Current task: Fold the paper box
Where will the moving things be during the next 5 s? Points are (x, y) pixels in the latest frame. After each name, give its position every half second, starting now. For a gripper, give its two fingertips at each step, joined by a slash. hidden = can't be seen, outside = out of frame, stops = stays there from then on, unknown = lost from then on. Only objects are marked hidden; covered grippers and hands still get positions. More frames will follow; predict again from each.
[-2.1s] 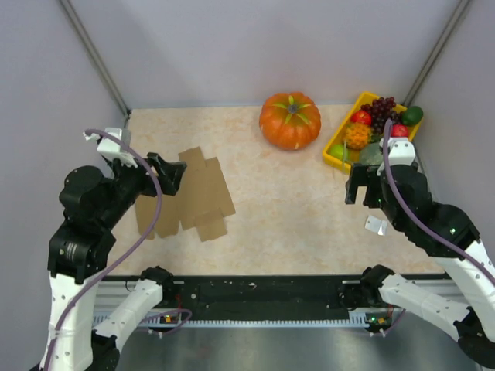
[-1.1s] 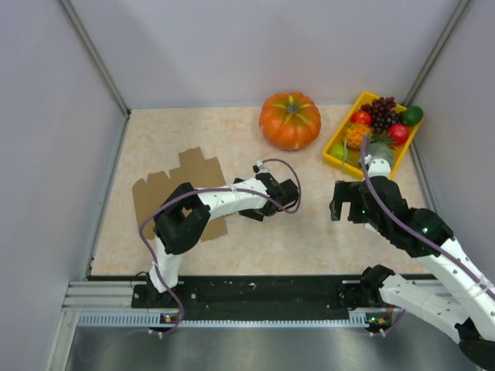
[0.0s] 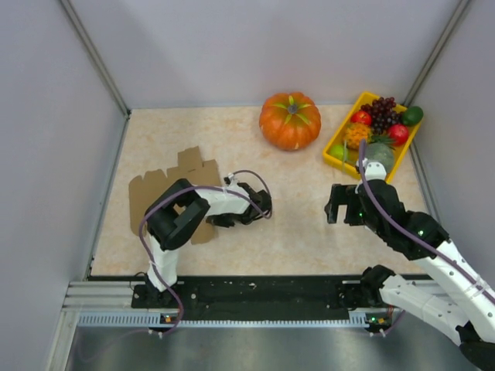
brown cardboard box blank: (177, 197) (234, 178) (262, 184) (267, 188) (271, 192) (268, 197) (266, 204) (269, 218) (269, 226) (264, 223) (258, 220)
robot's left gripper: (207, 220)/(207, 220) (227, 208)/(227, 208) (232, 215)/(232, 215) (233, 213)/(233, 213) (230, 211)/(230, 211) (161, 170)/(179, 182) (201, 185)/(218, 191) (237, 182)/(254, 186) (255, 174)/(263, 179) (259, 174)/(259, 174) (262, 174)/(273, 176)
robot's right gripper: (326, 207)/(356, 206) (291, 206)/(314, 196) (272, 203)/(282, 175) (260, 192)/(260, 167) (255, 190)/(255, 187) (269, 166)/(269, 166) (271, 186)/(271, 186) (274, 191)/(274, 191) (271, 187)/(271, 187) (272, 182)/(272, 182) (272, 183)/(272, 183)

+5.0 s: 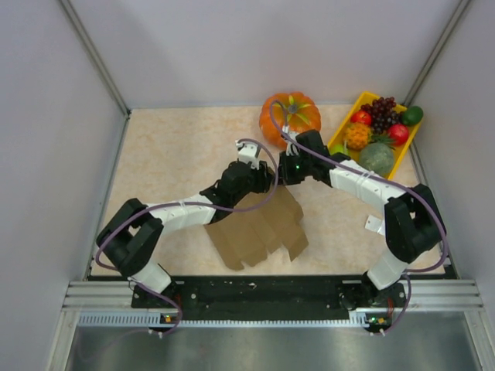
brown cardboard box blank: (258, 220) (264, 219) (268, 218) (271, 219) (275, 222) (279, 221) (278, 219) (277, 218) (277, 221) stops
robot's left gripper: (262, 174)/(273, 176) (221, 187)/(234, 188) (231, 203)/(241, 205) (245, 204)/(245, 204) (229, 199)/(244, 201) (224, 177)/(239, 180) (235, 181)/(246, 184) (253, 187)/(261, 191) (246, 176)/(256, 181) (254, 178)/(259, 181) (255, 179)/(258, 181)

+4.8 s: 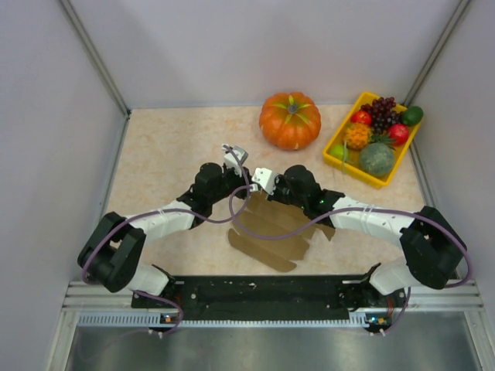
brown cardboard box blank: (278, 223) (276, 223) (269, 219) (264, 218) (261, 216) (265, 216) (273, 219) (277, 216) (280, 215) stops
robot's left gripper: (254, 179)/(259, 181) (256, 181)/(258, 182) (251, 177)/(251, 177) (243, 178)/(243, 178) (239, 178)/(239, 178) (237, 180)/(237, 180) (220, 182)/(234, 182) (219, 205)/(223, 205) (245, 214)/(245, 214) (242, 211)/(242, 211) (224, 200)/(236, 198)
robot's right gripper: (272, 185)/(272, 185) (271, 185)/(271, 185) (286, 195)/(311, 181) (271, 178)/(280, 196) (267, 176)/(269, 189) (265, 179)/(266, 183) (276, 190)/(276, 190) (281, 187)/(281, 187) (283, 184)/(283, 184) (284, 181)/(284, 181) (287, 187)/(287, 187)

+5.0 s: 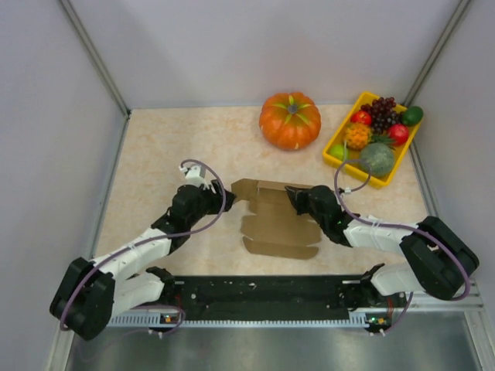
robot's left gripper: (222, 196)/(235, 195) (224, 188)/(238, 188) (238, 194)/(238, 194) (250, 203)/(250, 203) (258, 209)/(258, 209) (250, 213)/(259, 216) (235, 194)/(241, 195) (252, 200)/(257, 204) (254, 203)/(262, 208) (256, 203)/(262, 206) (257, 196)/(259, 197)
robot's right gripper: (287, 187)/(287, 187) (287, 186)/(287, 186) (288, 187)/(288, 187) (287, 183)/(287, 183) (293, 193)/(293, 193) (291, 196)/(291, 196) (290, 196)/(290, 196) (290, 196)/(290, 196) stops

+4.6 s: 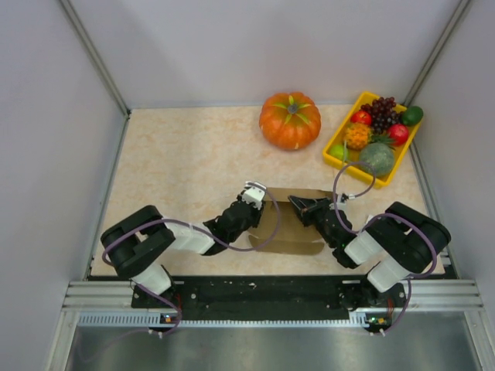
robot's left gripper: (255, 202)/(262, 206) (258, 195)/(258, 195) (257, 196)/(257, 196) (256, 200)/(256, 200) (253, 196)/(255, 197) (255, 194)/(255, 194) (240, 199)/(256, 201) (233, 200)/(252, 201) (246, 202)/(260, 200) (247, 203)/(259, 202) (233, 202)/(247, 204)
robot's right gripper: (290, 196)/(290, 196) (287, 193)/(287, 193) (286, 192)/(286, 193) (285, 188)/(285, 197) (283, 189)/(283, 189) (285, 191)/(285, 191) (282, 192)/(282, 192) (283, 194)/(283, 194) (283, 195)/(283, 195) (282, 195)/(282, 198) (278, 210)/(293, 214)

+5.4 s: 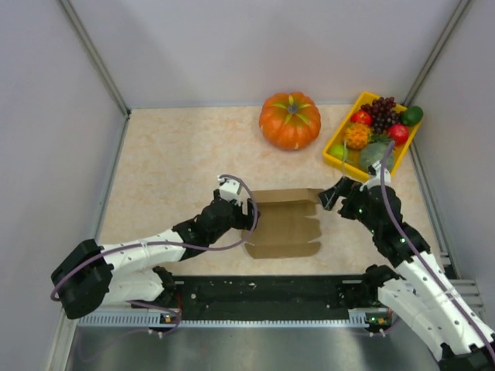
brown cardboard box blank: (283, 222) (283, 222) (283, 222) (285, 222) (289, 220) (289, 220) (289, 220) (282, 221) (277, 218) (273, 218) (267, 218)
robot's left gripper: (238, 206)/(259, 212) (235, 181)/(255, 183) (240, 196)/(257, 198) (238, 212)/(253, 218) (242, 201)/(257, 205) (249, 200)/(262, 204) (258, 196)/(261, 197) (254, 194)/(254, 194) (246, 194)/(246, 194) (240, 196)/(240, 196) (229, 199)/(229, 199)
robot's right gripper: (319, 194)/(342, 200) (315, 202)/(332, 207) (308, 195)/(322, 197) (307, 194)/(321, 197) (307, 193)/(321, 196) (307, 193)/(321, 196) (310, 195)/(319, 199) (303, 199)/(312, 203) (291, 192)/(297, 196) (287, 188)/(290, 191) (297, 204)/(303, 203)

